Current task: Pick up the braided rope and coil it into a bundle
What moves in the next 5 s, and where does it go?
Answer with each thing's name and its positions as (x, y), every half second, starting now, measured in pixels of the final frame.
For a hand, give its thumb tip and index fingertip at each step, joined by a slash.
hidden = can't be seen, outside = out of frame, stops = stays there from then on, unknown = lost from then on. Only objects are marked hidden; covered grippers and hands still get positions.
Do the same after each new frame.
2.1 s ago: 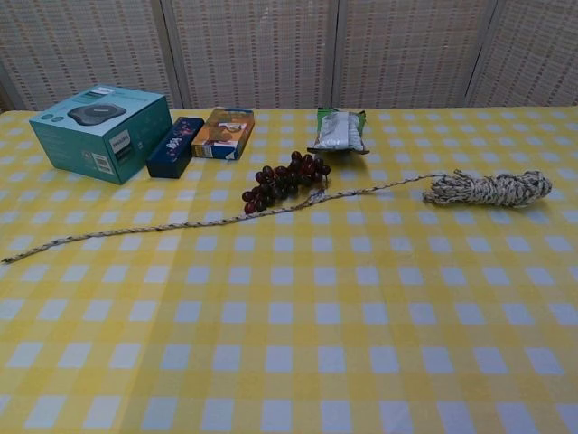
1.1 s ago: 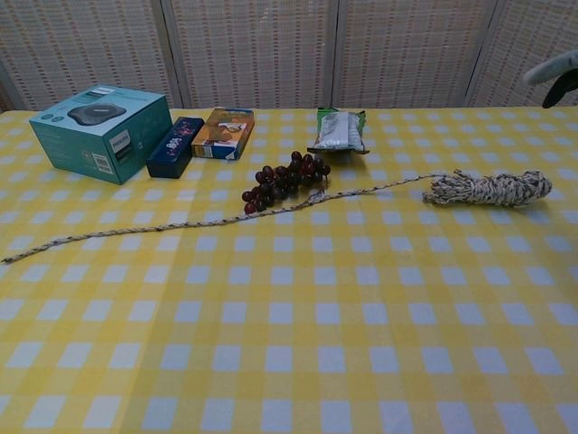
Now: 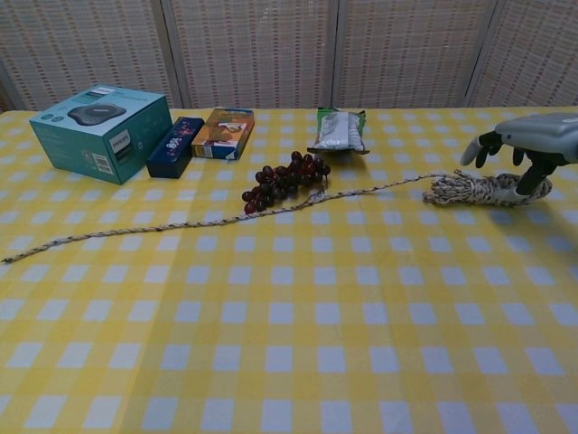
braided rope: (480, 190) (480, 190) (480, 190) (480, 168) (480, 117) (477, 108) (474, 115) (476, 122) (479, 126) stops
left robot hand: outside outside outside outside outside outside (45, 222)/(58, 203) (78, 234)/(87, 219) (84, 239)/(95, 229) (88, 240)/(94, 231) (89, 240)/(92, 233)
right robot hand: (494, 193)/(463, 164) (487, 204)/(468, 179) (484, 202)/(467, 179) (480, 178)/(464, 153) (472, 131)/(461, 96) (467, 124)/(457, 85) (464, 131)/(456, 91) (466, 137)/(457, 98) (468, 140)/(459, 102) (469, 141)/(461, 104) (471, 143)/(462, 106)

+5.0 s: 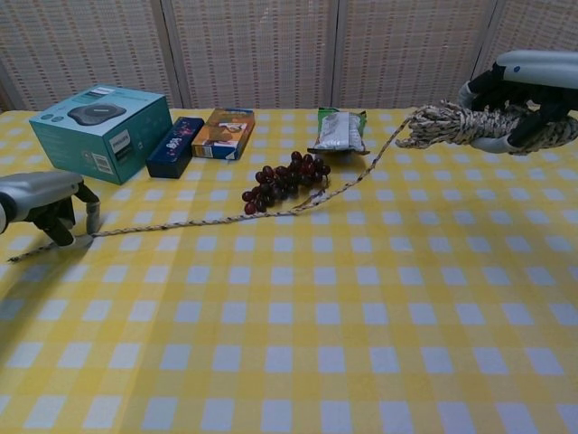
braided rope: (482, 128) (486, 126) (480, 116) (440, 96) (351, 70) (261, 57) (209, 71) (189, 72) (199, 41) (252, 10) (310, 3)
left robot hand: (89, 240)/(92, 233) (90, 238)/(90, 233) (77, 209)/(76, 203) (56, 139)/(54, 132) (42, 76)/(40, 68) outside outside outside outside (128, 22)/(127, 14) (102, 47)/(99, 38)
right robot hand: (471, 143)/(462, 106) (474, 141)/(466, 103) (469, 132)/(463, 92) (430, 112)/(427, 69) (344, 86)/(345, 42) (257, 75)/(259, 30) (209, 90)/(208, 43) (196, 95)/(189, 42) (199, 57)/(194, 5) (240, 2)/(245, 0) (271, 0)/(275, 0)

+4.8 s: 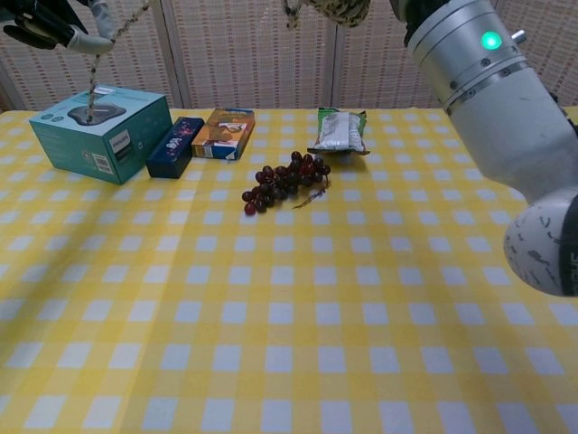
braided rope: (284, 4) (348, 3) (294, 6) (247, 10) (210, 26) (187, 56) (172, 59) (197, 30) (239, 7) (280, 4) (312, 2)
left robot hand: (111, 45)/(108, 36) (88, 49)/(85, 40) outside outside outside outside outside outside (137, 30)/(135, 22) (115, 69)/(113, 60) (98, 81)/(96, 72)
right robot hand: (271, 0)/(275, 0) outside outside (239, 7)/(238, 0) (206, 41)/(204, 4) (183, 76)/(184, 26) (167, 84)/(170, 24) (169, 46)/(174, 5) (191, 0)/(199, 0) outside outside

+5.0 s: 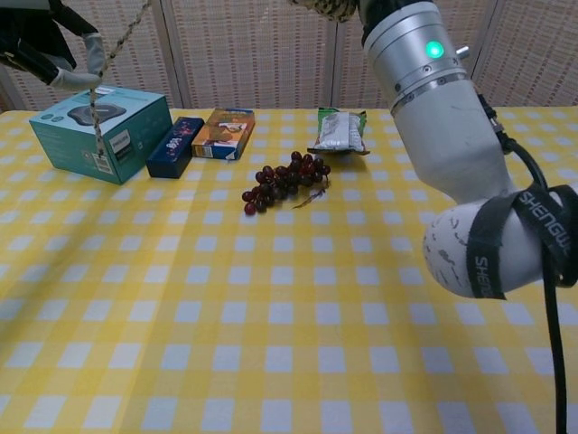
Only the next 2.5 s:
braided rope: (312, 2) (334, 2) (312, 3) (334, 3) (377, 4) (420, 5)
left robot hand: (98, 81)/(96, 72) (89, 90)/(87, 82) (93, 87)/(94, 79) (65, 87)/(81, 44) (49, 88)/(73, 24) outside

